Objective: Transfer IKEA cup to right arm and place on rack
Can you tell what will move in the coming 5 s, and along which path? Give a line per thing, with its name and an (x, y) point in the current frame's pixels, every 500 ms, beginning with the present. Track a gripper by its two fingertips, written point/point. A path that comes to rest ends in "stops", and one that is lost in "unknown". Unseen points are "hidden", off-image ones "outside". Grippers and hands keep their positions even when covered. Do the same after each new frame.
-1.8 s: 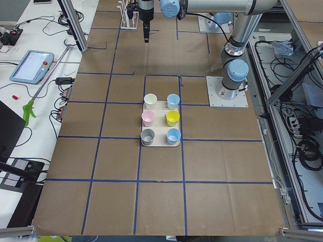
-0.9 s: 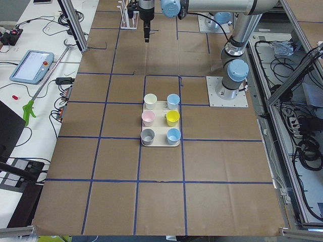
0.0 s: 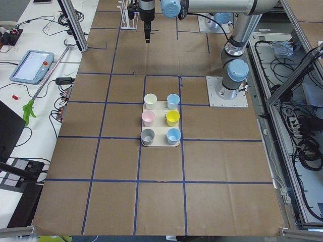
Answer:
robot's left gripper: (148, 43)/(148, 33) (146, 48)/(146, 38) (145, 65)/(144, 53) (148, 79)/(147, 67) (148, 89)/(148, 77) (153, 94)/(153, 83) (155, 98)/(154, 87) (154, 101)/(154, 90) (153, 101)/(153, 91) (153, 97)/(153, 96) (150, 94)/(150, 94)
robot's right gripper: outside outside outside outside outside outside outside (145, 0)/(152, 6) outside/(151, 3) outside/(149, 0) outside/(150, 2)

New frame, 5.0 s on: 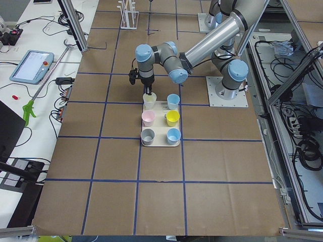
cream white cup: (149, 100) (142, 89) (134, 77) (126, 61) (118, 37) (121, 27) (128, 22) (136, 19) (144, 17) stops
robot's left gripper: (150, 95)/(150, 94) (145, 85)/(145, 85) (138, 73)/(138, 72) (126, 54)/(126, 53) (120, 29)/(120, 29) (124, 27)/(125, 26) (137, 22)/(137, 21) (146, 21)/(147, 21) (151, 17)/(152, 17) stops
robot's right gripper: outside/(150, 2) outside/(153, 4) outside/(155, 4) outside/(156, 6) outside/(159, 10) outside/(159, 10) (155, 0)/(160, 12) (154, 2)/(160, 14) (152, 5)/(158, 15) (150, 6)/(156, 16) (147, 6)/(154, 17)

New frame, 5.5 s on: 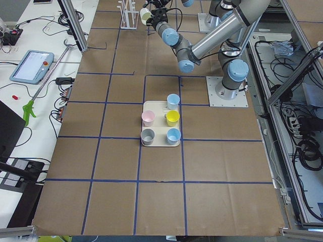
cream white cup: (145, 16) (145, 16) (145, 16) (145, 16) (145, 16) (145, 16) (145, 16) (142, 13) (138, 8) (135, 5) hidden
robot's left gripper: (152, 17)/(153, 17) (152, 17)/(153, 17) (152, 17)/(153, 16) (152, 17)/(153, 16) (152, 16)/(153, 16) (152, 16)/(153, 16) (148, 17)/(156, 15) (142, 22)/(155, 18) (134, 33)/(146, 26) (121, 44)/(130, 34) (122, 50)/(128, 39)
robot's right gripper: (144, 9)/(151, 19) (142, 10)/(150, 21) (142, 10)/(149, 21) (142, 11)/(149, 21) (142, 12)/(148, 20) (143, 13)/(148, 21) (142, 13)/(148, 21) (142, 13)/(147, 20) (137, 8)/(143, 16) outside/(135, 3) outside

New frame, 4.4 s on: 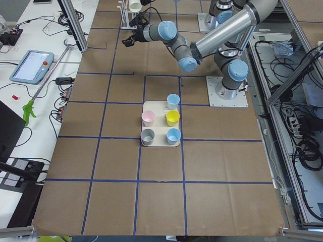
cream white cup: (135, 5) hidden hidden hidden hidden (118, 2) (119, 8) (119, 11) stops
robot's left gripper: (124, 42)/(133, 33) (121, 49)/(127, 38) (133, 51)/(135, 40) (142, 45)/(143, 35) (147, 42)/(148, 32) (156, 50)/(155, 39) (169, 69)/(168, 58) (175, 82)/(175, 71) (172, 91)/(173, 79) (171, 96)/(172, 85) (173, 99)/(174, 88)
robot's right gripper: outside/(137, 7) outside outside outside outside (115, 1)/outside (117, 5)/outside (117, 4)/outside outside outside outside

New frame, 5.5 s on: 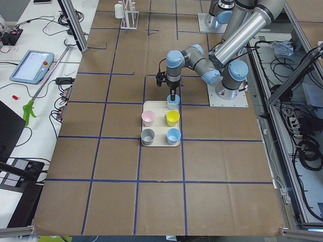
light blue cup: (173, 102) (172, 102) (169, 100) (161, 92) (144, 81) (131, 65) (123, 47) (115, 28) (120, 21) (127, 18) (131, 16)
robot's left gripper: (173, 101)/(173, 90) (172, 98)/(172, 95) (169, 95)/(169, 95) (163, 86)/(163, 86) (147, 75)/(147, 75) (129, 58)/(129, 58) (119, 37)/(119, 37) (119, 23)/(120, 23) (124, 18)/(125, 18) (135, 17)/(135, 17) (138, 16)/(138, 16)
robot's right gripper: outside outside outside outside outside outside outside outside outside/(145, 3) outside/(147, 7) outside/(147, 12)

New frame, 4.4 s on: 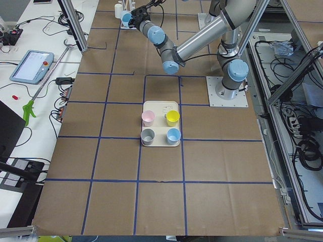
light blue cup: (127, 18) (130, 16) (132, 15) stops
robot's left gripper: (133, 17)/(134, 17) (137, 16)/(138, 16) (140, 14)/(140, 14) stops
robot's right gripper: outside/(147, 6) outside/(147, 10) (139, 3)/(146, 15) (136, 4)/(144, 16) (132, 4)/(139, 17) (129, 7)/(137, 19) (130, 9)/(138, 21) (129, 8)/(137, 20) (129, 9)/(137, 20) stops

